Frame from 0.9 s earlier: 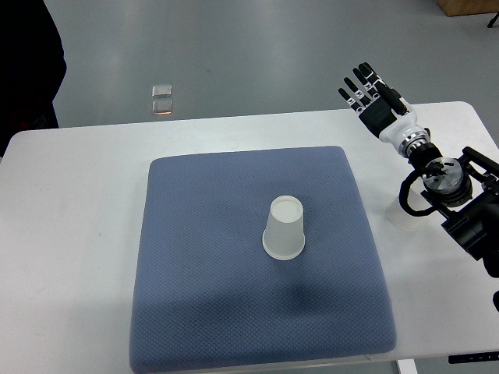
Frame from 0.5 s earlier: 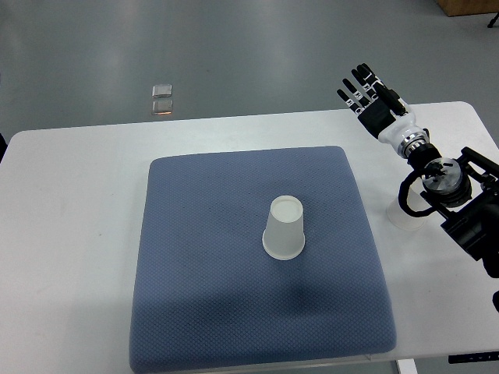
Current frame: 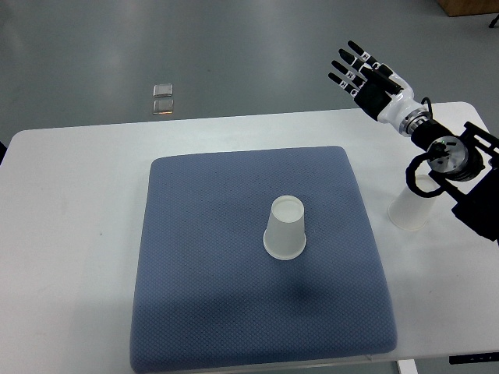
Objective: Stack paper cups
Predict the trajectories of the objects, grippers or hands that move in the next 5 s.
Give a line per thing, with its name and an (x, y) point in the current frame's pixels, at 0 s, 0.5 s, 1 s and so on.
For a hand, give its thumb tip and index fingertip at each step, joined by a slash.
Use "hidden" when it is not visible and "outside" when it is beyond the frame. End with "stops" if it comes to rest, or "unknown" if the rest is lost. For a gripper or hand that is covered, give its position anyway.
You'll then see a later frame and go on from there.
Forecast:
white paper cup: (411, 203) (411, 203) (411, 203) (411, 203) (411, 203) (411, 203) (411, 203) (411, 203) (410, 201) (407, 194) (406, 128)
five-fingered robot hand: (364, 71)/(349, 42) (386, 103)/(361, 67) (427, 128)/(386, 92) (450, 131)/(400, 97) (444, 160)/(400, 126) (423, 194)/(388, 161) (423, 200)/(392, 168) (424, 206)/(396, 176) (422, 206)/(399, 180) (417, 197)/(400, 179) (419, 130)/(393, 112)

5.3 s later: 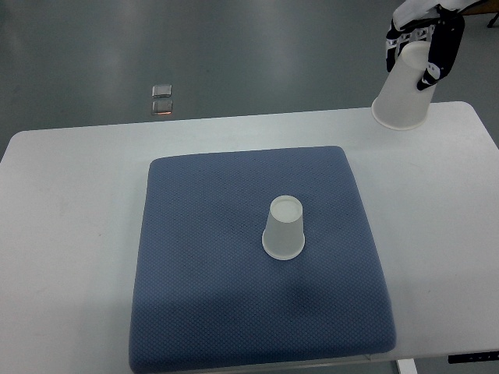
white paper cup: (405, 87) (290, 134) (272, 169) (275, 184) (279, 190) (284, 196) (286, 204) (281, 215) (278, 225) (279, 232) (279, 232)
five-fingered robot hand: (419, 88)/(389, 70) (300, 134)/(271, 117) (280, 169)/(251, 153) (283, 183)/(255, 167) (286, 190)/(260, 174) (291, 196)/(266, 180) (293, 205)/(269, 189) (288, 216)/(265, 199) (286, 223)/(261, 202) (290, 195)/(259, 156) (289, 94)/(286, 55)

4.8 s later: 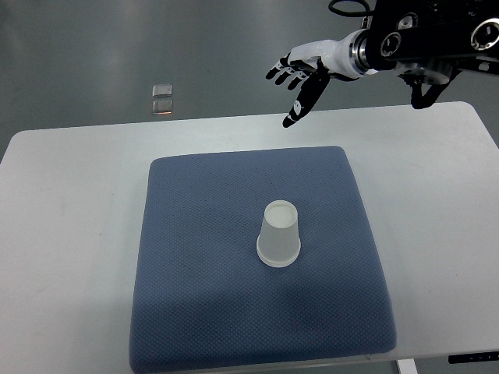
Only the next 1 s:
five-fingered robot hand: (285, 125)/(267, 77) (296, 48)/(314, 23) (378, 87)/(364, 69)

